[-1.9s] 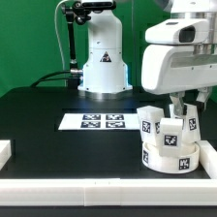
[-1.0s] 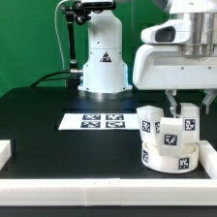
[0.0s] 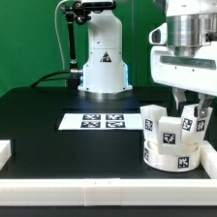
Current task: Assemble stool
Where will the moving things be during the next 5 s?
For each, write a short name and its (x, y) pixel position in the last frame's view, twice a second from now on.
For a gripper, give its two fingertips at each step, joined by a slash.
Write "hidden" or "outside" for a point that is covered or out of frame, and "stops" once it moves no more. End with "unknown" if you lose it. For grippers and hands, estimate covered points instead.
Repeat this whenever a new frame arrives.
gripper: (185, 112)/(198, 116) (187, 112)/(193, 117) (194, 113)/(191, 117) (200, 108)/(195, 116) (199, 103)/(208, 111) (189, 104)/outside (187, 105)/outside (185, 108)/outside (183, 110)/(215, 106) (188, 112)/(209, 107) (184, 116)/(201, 111)

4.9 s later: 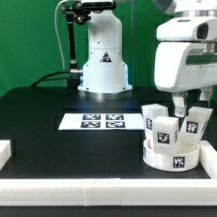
white stool leg: (194, 127) (195, 128) (195, 128) (192, 128) (190, 129) (188, 129) (186, 129) stops
white stool leg: (155, 124) (156, 124) (156, 123) (158, 123) (159, 122) (159, 122) (159, 122) stops
gripper: (185, 115)/(201, 110) (186, 117)/(197, 114) (185, 116)/(197, 114) (182, 116)/(200, 116) (183, 116)/(202, 117) (185, 115)/(201, 118) (187, 115)/(194, 118) (193, 116)/(192, 119) (195, 115)/(190, 119) (205, 95)/(207, 101) (191, 98)/(215, 101)

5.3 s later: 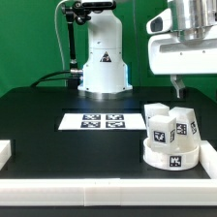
white stool leg: (185, 129) (185, 129) (185, 129) (185, 129) (185, 129) (185, 129) (186, 129) (186, 129) (187, 129) (189, 129) (191, 129)
gripper: (187, 98)/outside (181, 100)/outside (184, 99)/outside (183, 103)/(210, 98) (188, 108)/(202, 102) (184, 115)/(197, 109) (182, 118)/(194, 112) (182, 116)/(193, 114) (179, 115)/(197, 115) (181, 114)/(200, 116) (182, 113)/(200, 116)

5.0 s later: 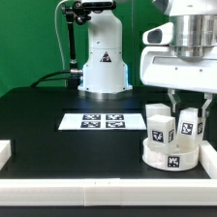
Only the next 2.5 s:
round white stool seat: (171, 154) (170, 153) (169, 151) (169, 149) (169, 145) (166, 145)
white stool leg: (161, 134) (159, 134) (156, 131) (153, 128) (153, 123) (150, 123)
white stool leg: (159, 122) (159, 122) (163, 120) (168, 118) (172, 115) (169, 116)
gripper: (182, 113)/(200, 116) (185, 113)/(197, 117) (188, 114)/(188, 117) (194, 114)/(188, 117) (198, 113)/(189, 116) (200, 111)/(187, 116)

